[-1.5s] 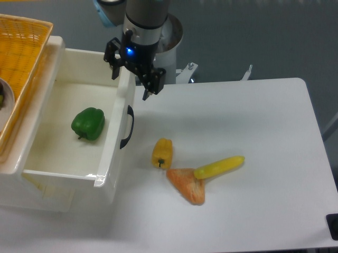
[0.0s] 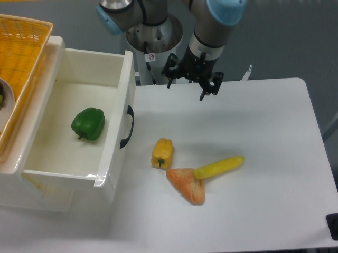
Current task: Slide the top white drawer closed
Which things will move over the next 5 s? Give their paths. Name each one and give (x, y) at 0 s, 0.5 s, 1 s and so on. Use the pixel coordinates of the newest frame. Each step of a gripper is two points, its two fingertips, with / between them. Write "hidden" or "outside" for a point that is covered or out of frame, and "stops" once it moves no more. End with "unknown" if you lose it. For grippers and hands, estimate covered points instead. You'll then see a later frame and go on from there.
top white drawer: (79, 122) (79, 122) (79, 122) (79, 122) (79, 122) (79, 122) (79, 122) (79, 122) (75, 122) (66, 120) (58, 119)
green bell pepper: (88, 124) (88, 124) (88, 124) (88, 124) (88, 124) (88, 124) (88, 124) (88, 124) (83, 123) (73, 122) (63, 121)
gripper: (200, 97)/(171, 86) (208, 110)/(178, 105) (207, 116)/(177, 112) (198, 130)/(168, 128) (192, 138)/(163, 135) (184, 144)/(156, 139) (176, 147)/(148, 142) (171, 149)/(143, 143) (166, 149)/(138, 142) (157, 149)/(129, 141) (145, 148)/(117, 139)

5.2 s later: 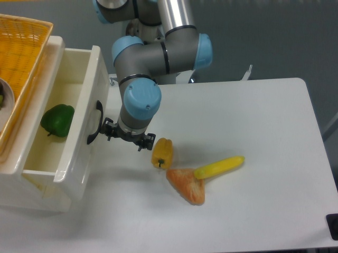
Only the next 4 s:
top white drawer: (54, 119) (45, 117) (39, 116) (35, 116) (32, 115) stops
green bell pepper: (58, 121) (48, 119) (40, 118) hidden hidden hidden hidden hidden hidden
gripper: (139, 147)/(111, 138) (128, 146)/(101, 135) (121, 146)/(94, 134) (116, 145)/(89, 133) (113, 145)/(86, 132) (113, 145)/(86, 132) (112, 144)/(85, 131) (119, 148)/(92, 135) (148, 151)/(121, 138)

